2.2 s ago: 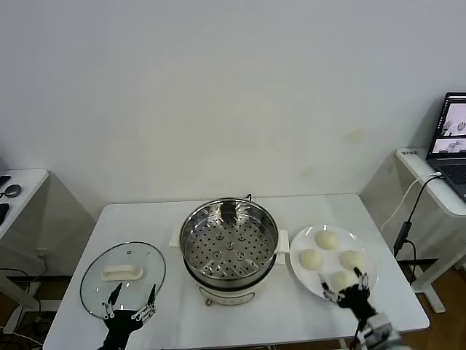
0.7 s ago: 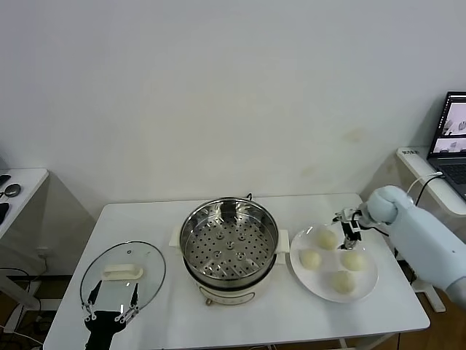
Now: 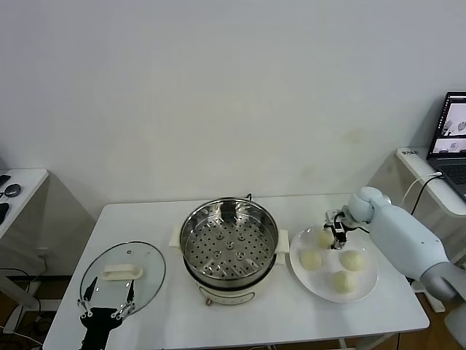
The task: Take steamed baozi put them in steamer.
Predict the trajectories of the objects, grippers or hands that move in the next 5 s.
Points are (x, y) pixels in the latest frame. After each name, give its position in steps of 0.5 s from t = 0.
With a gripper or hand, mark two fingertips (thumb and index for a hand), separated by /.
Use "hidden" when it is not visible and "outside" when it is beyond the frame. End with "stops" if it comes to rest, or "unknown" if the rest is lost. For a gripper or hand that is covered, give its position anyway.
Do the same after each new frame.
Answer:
white baozi: (326, 239) (320, 229) (297, 192) (254, 202) (227, 216) (226, 219) stops
human hand: outside outside outside outside outside (4, 145)/(16, 151) (3, 175)/(14, 177) (2, 204)/(9, 206) (2, 205)/(10, 210) stops
robot's left gripper: (96, 278)/(132, 280) (95, 276)/(131, 279) (95, 270)/(131, 273) (88, 272)/(124, 275) (86, 274)/(122, 277) (82, 276)/(120, 279) (81, 275)/(118, 277) (83, 269)/(121, 273) (81, 270)/(119, 273) (75, 273)/(114, 276) (72, 274)/(110, 276)
robot's right gripper: (324, 233)/(328, 248) (323, 224)/(327, 237) (286, 180)/(293, 194) (225, 204)/(239, 214) (220, 219)/(236, 223) (217, 219)/(235, 222) (216, 209)/(242, 216) (264, 195)/(283, 218) (316, 224)/(329, 250) (316, 241)/(327, 265) (306, 245)/(316, 268)

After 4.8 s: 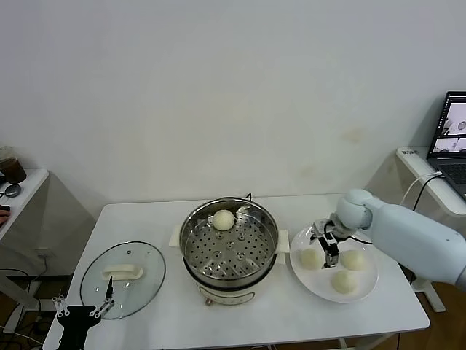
white baozi: (311, 259) (310, 258) (305, 250) (285, 220) (262, 208) (234, 223) (207, 239) (202, 242) stops
robot's left gripper: (72, 274)/(111, 276) (72, 274)/(110, 276) (72, 272)/(110, 274) (78, 266)/(116, 269) (73, 264)/(111, 267) (69, 265)/(107, 267) (66, 266)/(105, 268) (67, 263)/(105, 265) (74, 264)/(111, 267) (74, 267)/(111, 269) (70, 270)/(107, 272)
robot's right gripper: (309, 244)/(319, 268) (304, 249)/(312, 268) (307, 246)/(313, 261) (296, 200)/(302, 218) (237, 206)/(241, 225) (209, 227)/(212, 245) (199, 232)/(202, 254) (225, 214)/(232, 240) (304, 222)/(317, 248) (341, 252)/(354, 279) (344, 264)/(356, 290)

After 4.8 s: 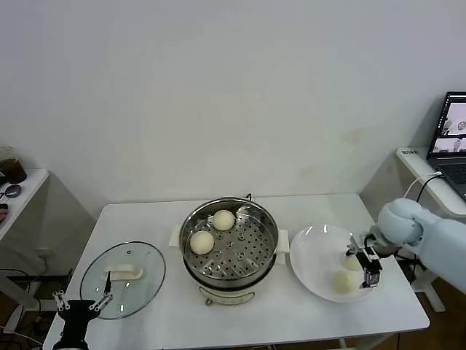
white baozi: (343, 281) (343, 281) (341, 279) (306, 265) (270, 251) (234, 237) (229, 257) stops
robot's left gripper: (71, 269)/(109, 271) (68, 271)/(106, 273) (68, 271)/(106, 273) (68, 266)/(106, 268) (69, 262)/(107, 264) (60, 264)/(99, 265) (58, 266)/(97, 266) (58, 265)/(98, 265) (60, 259)/(99, 261) (67, 260)/(105, 262) (66, 263)/(104, 265)
robot's right gripper: (346, 261)/(358, 288) (338, 267)/(349, 292) (339, 272)/(345, 287) (334, 239)/(340, 253) (273, 205)/(285, 219) (225, 236)/(242, 244) (220, 257)/(239, 260) (219, 246)/(249, 250) (259, 207)/(282, 228) (329, 220)/(344, 245) (352, 240)/(364, 265)

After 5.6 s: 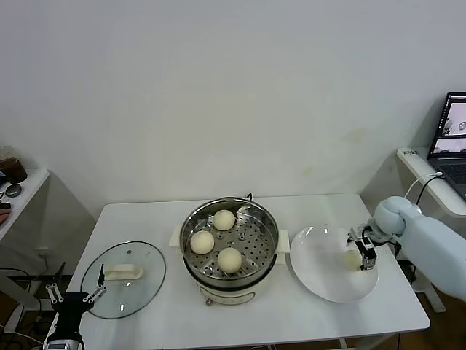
white baozi: (352, 260) (352, 257) (358, 247) (308, 234) (257, 221) (245, 228) (244, 233) stops
robot's left gripper: (64, 263)/(102, 264) (63, 263)/(101, 265) (64, 261)/(102, 263) (67, 256)/(105, 258) (63, 255)/(102, 257) (59, 255)/(98, 257) (61, 253)/(100, 256) (61, 252)/(100, 254) (68, 254)/(106, 255) (77, 255)/(115, 259) (99, 255)/(119, 270)
robot's right gripper: (347, 247)/(357, 269) (348, 251)/(355, 266) (354, 241)/(360, 256) (306, 200)/(312, 217) (251, 211)/(256, 228) (243, 225)/(247, 242) (246, 220)/(252, 245) (245, 206)/(249, 233) (267, 179)/(255, 207) (315, 198)/(288, 216) (370, 255)/(338, 261)

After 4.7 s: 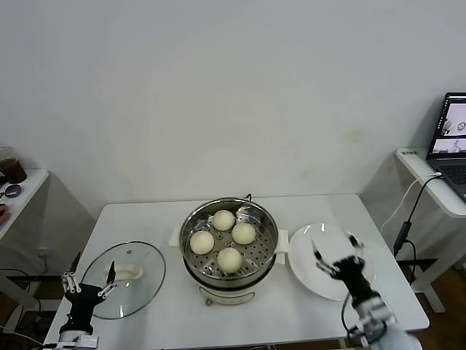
glass lid with cream handle: (123, 280) (123, 280) (123, 280) (124, 276) (119, 274) (115, 272) (114, 265) (140, 242) (185, 229) (212, 229) (220, 233)
robot's left gripper: (78, 252)/(113, 260) (109, 260)/(122, 276) (110, 259)/(115, 276) (114, 249)/(118, 266) (118, 250)/(119, 258) (115, 252)/(116, 254) (103, 245)/(104, 247) (119, 217)/(120, 219) (174, 201)/(175, 204) (208, 200)/(208, 202) (219, 208)/(220, 210)
robot's right gripper: (344, 225)/(314, 237) (379, 265)/(345, 269) (382, 278)/(348, 281) (379, 283)/(346, 286) (374, 284)/(341, 288) (370, 285)/(337, 289) (362, 287)/(330, 293) (357, 287)/(326, 294) (353, 286)/(322, 292) (348, 287)/(318, 294) (346, 288)/(316, 295)

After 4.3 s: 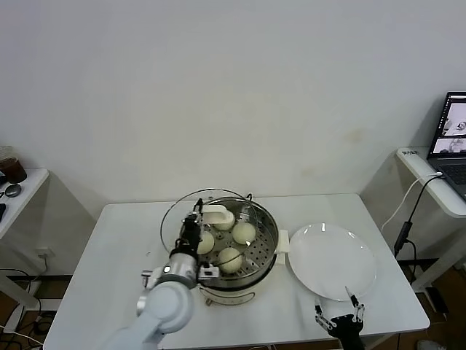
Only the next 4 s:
glass lid with cream handle: (209, 227) (217, 231) (225, 235) (229, 238) stops
robot's left gripper: (198, 200)/(199, 202) (218, 205)/(218, 207) (222, 211)/(223, 213) (223, 211)/(224, 213) (221, 211)/(221, 213) (213, 208)/(218, 222) (171, 235)/(200, 253) (120, 275)/(155, 280) (102, 298)/(137, 299)
robot's right gripper: (349, 286)/(319, 293) (346, 287)/(316, 294) (344, 288)/(314, 296) (342, 289)/(312, 296) (341, 289)/(311, 297) (339, 289)/(310, 298) (340, 290)/(309, 298) (337, 294)/(306, 302) (332, 298)/(301, 306)

